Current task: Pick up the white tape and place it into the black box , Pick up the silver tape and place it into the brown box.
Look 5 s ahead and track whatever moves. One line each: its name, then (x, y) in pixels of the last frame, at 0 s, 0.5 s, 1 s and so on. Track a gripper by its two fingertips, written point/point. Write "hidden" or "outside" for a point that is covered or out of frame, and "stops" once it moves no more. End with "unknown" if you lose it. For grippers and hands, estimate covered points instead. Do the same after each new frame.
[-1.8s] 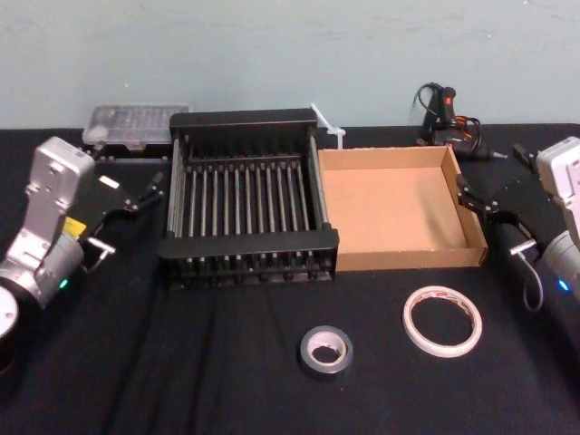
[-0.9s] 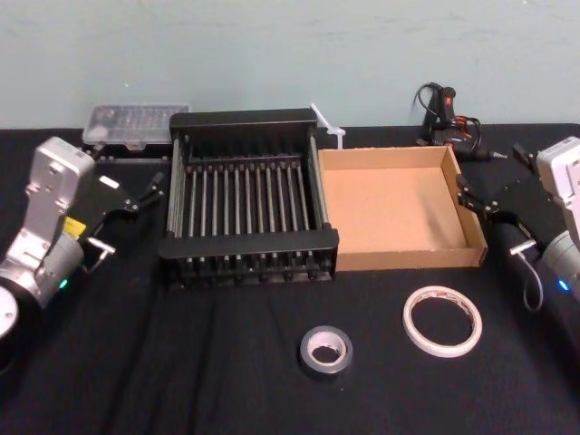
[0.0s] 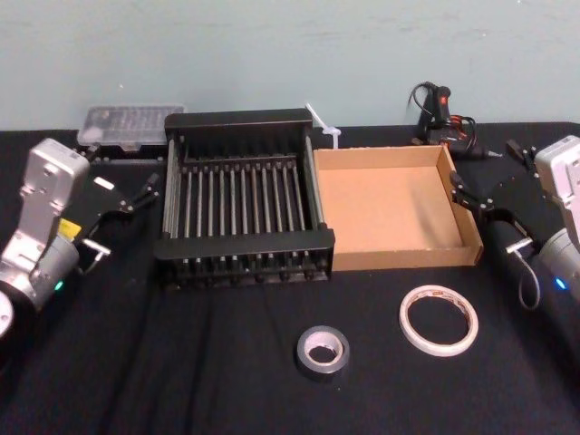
robot's right gripper: (459, 173)/(512, 146) (463, 187)/(516, 159) (467, 240)/(517, 211) (460, 292)/(505, 262) (447, 305)/(491, 278) (445, 308)/(488, 282) (441, 309)/(483, 283) (440, 311)/(482, 286) (440, 312)/(482, 286) (441, 311)/(481, 286) (449, 305)/(472, 291)

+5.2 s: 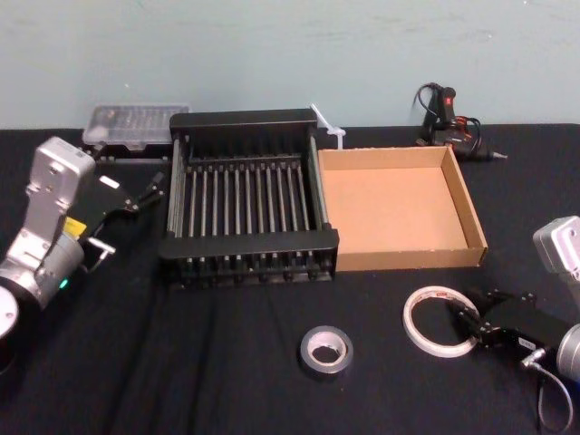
white tape roll: (440, 322) (443, 324) (441, 325) (434, 316) (429, 278) (429, 237) (405, 209) (373, 186) (334, 175) (299, 173) (282, 178)
robot's right gripper: (454, 303)/(468, 294) (461, 300)/(466, 298) (459, 301)/(464, 298) (452, 292)/(457, 288) (450, 254)/(455, 251) (452, 214)/(457, 211) (433, 186)/(438, 183) (397, 161)/(402, 158) (355, 151)/(359, 147) (313, 145)/(318, 141) (301, 145)/(306, 142)

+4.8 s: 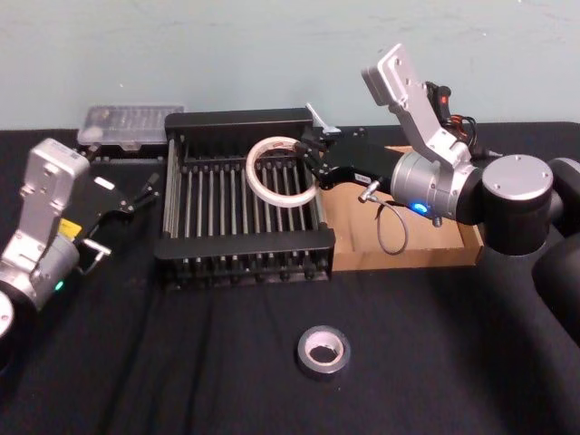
white tape roll: (283, 172) (282, 187) (280, 201) (279, 216) stops
robot's right gripper: (302, 145)/(306, 142) (302, 145)/(306, 141) (293, 150)/(311, 135) (285, 157)/(319, 128) (288, 157)/(325, 124) (329, 166)/(369, 132) (350, 232)/(386, 194) (333, 294)/(363, 252) (326, 319)/(353, 275) (323, 336)/(348, 290) (319, 343)/(344, 297)

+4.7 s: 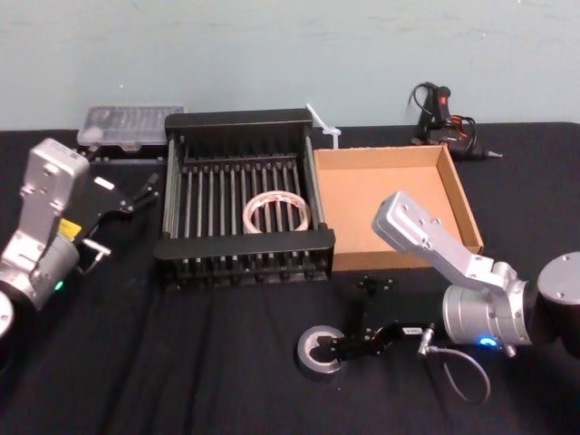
silver tape roll: (324, 353) (324, 353) (324, 353) (324, 353) (325, 349) (326, 344) (340, 328) (378, 257) (399, 210) (400, 209) (397, 217)
robot's right gripper: (322, 340)/(347, 294) (317, 344)/(342, 299) (317, 348)/(341, 302) (317, 347)/(341, 303) (322, 337)/(335, 312) (328, 328)/(333, 319) (335, 320)/(339, 312) (383, 241)/(389, 234) (409, 194)/(417, 189) (411, 190)/(419, 186) (401, 195)/(424, 183)

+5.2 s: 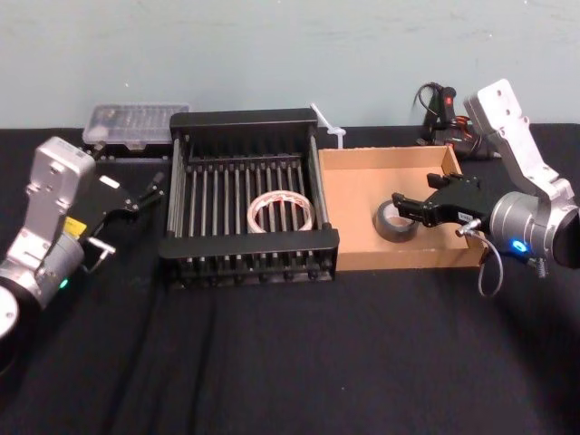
robot's right gripper: (396, 197)/(427, 181) (394, 186)/(440, 163) (416, 164)/(469, 144) (428, 170)/(484, 152) (428, 171)/(484, 152) (427, 170)/(483, 152) (448, 174)/(501, 149) (460, 175)/(512, 149) stops

